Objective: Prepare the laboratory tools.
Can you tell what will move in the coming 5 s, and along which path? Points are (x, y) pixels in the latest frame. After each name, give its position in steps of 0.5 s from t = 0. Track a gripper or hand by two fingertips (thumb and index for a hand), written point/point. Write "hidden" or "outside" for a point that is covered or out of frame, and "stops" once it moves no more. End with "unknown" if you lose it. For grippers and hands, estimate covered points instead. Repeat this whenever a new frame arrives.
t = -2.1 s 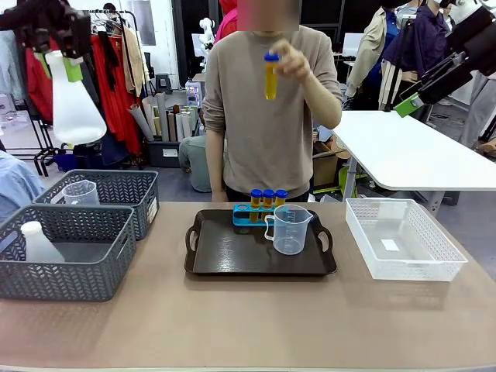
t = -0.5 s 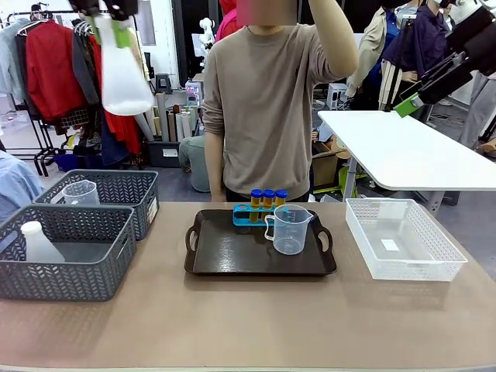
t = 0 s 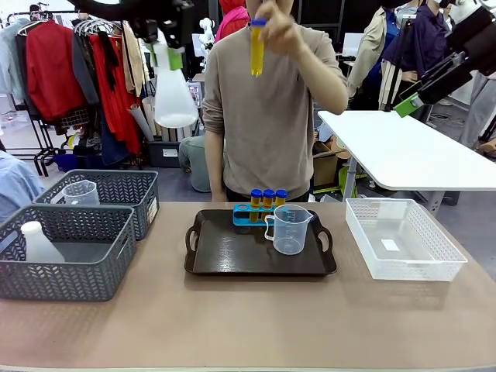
white conical flask: (174, 87) (195, 102) (177, 96) (159, 89) (172, 106) (193, 129) (206, 149) (215, 166) (224, 182) (230, 202) (234, 219)
blue-capped test tube of yellow liquid: (257, 47) (244, 133) (243, 166) (243, 200) (243, 206) stops
hand on the left: (225, 211)/(220, 221) (226, 211)/(221, 221) (225, 210)/(220, 221) (224, 209)/(219, 220) (220, 209)/(215, 220) (214, 208)/(210, 219) outside outside outside outside outside
hand on the right: (263, 26)/(257, 16) (250, 119)/(238, 113) (249, 152)/(239, 150) (249, 185)/(240, 187) (268, 192)/(266, 195) (292, 192)/(299, 195) outside outside outside outside outside
robot's left gripper: (177, 69)/(162, 66) (197, 82)/(184, 79) (174, 69)/(160, 65) (157, 64)/(143, 61) (160, 69)/(146, 65) (199, 105)/(187, 101) (215, 146)/(206, 141) (234, 175)/(226, 169) (234, 176)/(226, 171) (233, 193)/(226, 187) (238, 210)/(231, 204)

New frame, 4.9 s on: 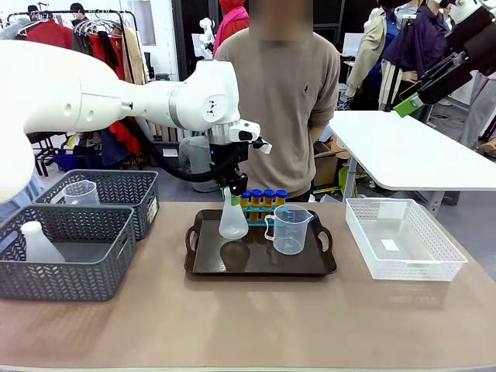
white conical flask: (233, 217) (237, 229) stops
robot's left gripper: (237, 206)/(229, 201) (241, 218)/(234, 213) (241, 220)/(233, 214) (244, 213)/(228, 202) (247, 201)/(229, 190) (247, 201)/(229, 190) (248, 195)/(230, 185) (234, 149)/(216, 140) (208, 113)/(193, 105) (183, 105)/(170, 97) (178, 107)/(164, 98)

